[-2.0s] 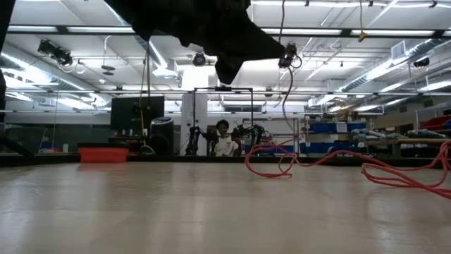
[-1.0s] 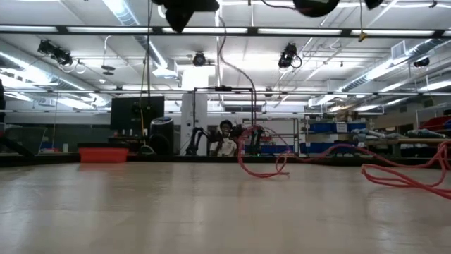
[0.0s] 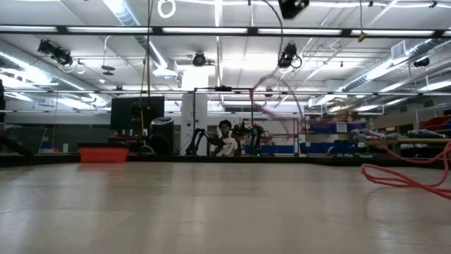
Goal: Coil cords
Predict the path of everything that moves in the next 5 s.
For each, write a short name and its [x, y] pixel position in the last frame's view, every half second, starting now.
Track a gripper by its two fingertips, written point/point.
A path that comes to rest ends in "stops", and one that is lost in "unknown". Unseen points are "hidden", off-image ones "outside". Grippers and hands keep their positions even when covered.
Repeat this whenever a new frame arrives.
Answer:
red cord: [345, 138] [340, 146] [335, 154] [345, 153] [359, 150] [345, 154] [332, 158] stops
robot's right gripper: outside outside outside outside outside outside outside outside outside outside [288, 12]/[288, 16]

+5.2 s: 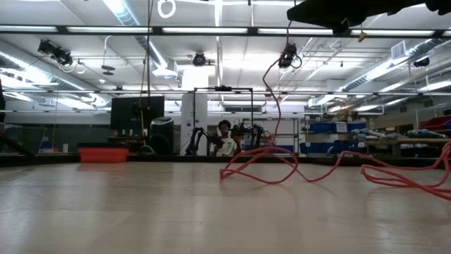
robot's left gripper: outside outside outside outside outside outside outside outside outside outside [266, 14]/[269, 3]
robot's right gripper: [288, 15]/[288, 15] [302, 34]/[302, 34] [298, 33]/[298, 33] [296, 24]/[296, 25] outside outside outside outside outside outside outside

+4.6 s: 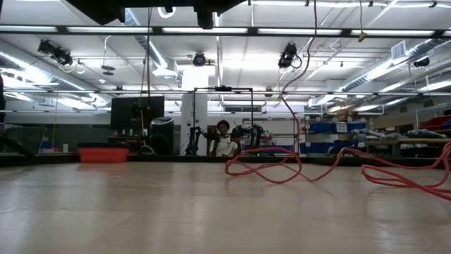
red cord: [335, 159] [337, 156] [337, 152] [336, 153] [335, 155] [333, 154] [333, 144] [335, 129] [337, 125] [341, 127] [341, 127]
black cord spool: hidden hidden hidden hidden hidden hidden hidden [298, 10] [280, 14] hidden [331, 1]
robot's left gripper: outside [265, 21]/[268, 9] [266, 45]/[270, 34] [286, 57]/[291, 46] [278, 70]/[278, 70] [234, 58]/[234, 58] [212, 19]/[212, 19] outside outside outside outside

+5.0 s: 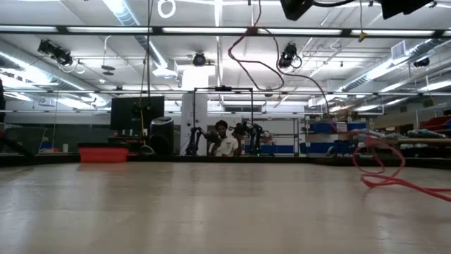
red cord: [341, 127] [338, 130] [340, 133] [340, 133] [346, 135] [350, 130] [353, 125] [354, 129] [355, 132] stops
robot's left gripper: outside outside outside outside [265, 10]/[265, 10] [263, 8]/outside outside outside outside outside outside

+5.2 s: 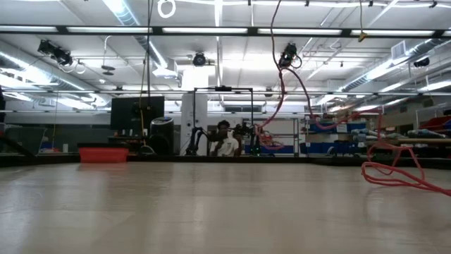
red cord: [352, 135] [354, 137] [352, 138] [348, 136] [353, 139] [353, 140] [353, 139] [354, 138] [357, 144] [360, 149] [363, 151]
robot's right gripper: outside outside outside outside outside outside outside outside outside outside [308, 28]/[305, 34]

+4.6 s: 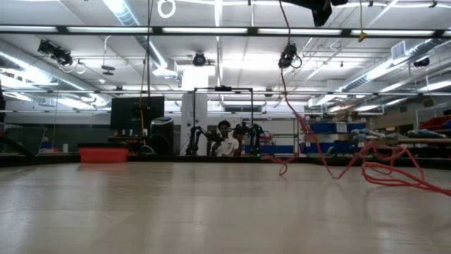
robot's left gripper: outside outside outside outside outside outside outside [284, 1]/outside [291, 18]/[296, 9] [295, 16]/[301, 6] [294, 32]/[298, 27]
robot's right gripper: outside [313, 11]/[310, 19] outside outside outside outside outside outside outside outside outside

